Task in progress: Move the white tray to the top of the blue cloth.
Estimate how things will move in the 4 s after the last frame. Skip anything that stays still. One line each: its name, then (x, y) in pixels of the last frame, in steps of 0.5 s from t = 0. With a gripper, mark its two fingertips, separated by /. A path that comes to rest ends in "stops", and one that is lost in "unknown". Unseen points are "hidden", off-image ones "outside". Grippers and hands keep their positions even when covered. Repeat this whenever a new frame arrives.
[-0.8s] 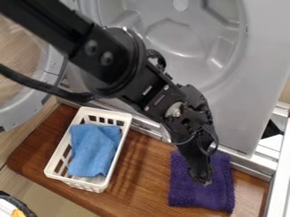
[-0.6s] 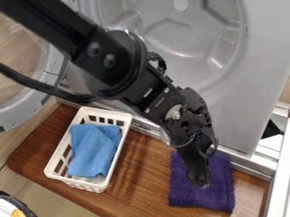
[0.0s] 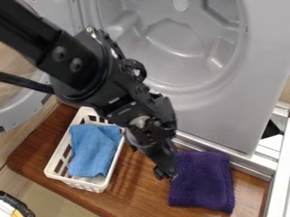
white plastic tray: (89, 149) (89, 149) (89, 149) (90, 149) (98, 149) (129, 152) (178, 161) (206, 185) (214, 189)
light blue cloth: (93, 150) (93, 150) (93, 150) (94, 150) (102, 151) (130, 157) (174, 168) (201, 187) (208, 192)
black robot gripper: (134, 151)/(159, 179) (116, 161)/(146, 177) (107, 164)/(132, 177) (107, 167)/(122, 174) (116, 169)/(122, 172) (139, 175)/(144, 178) (179, 188)/(184, 192) (213, 212)/(219, 213) (222, 214)/(228, 215)

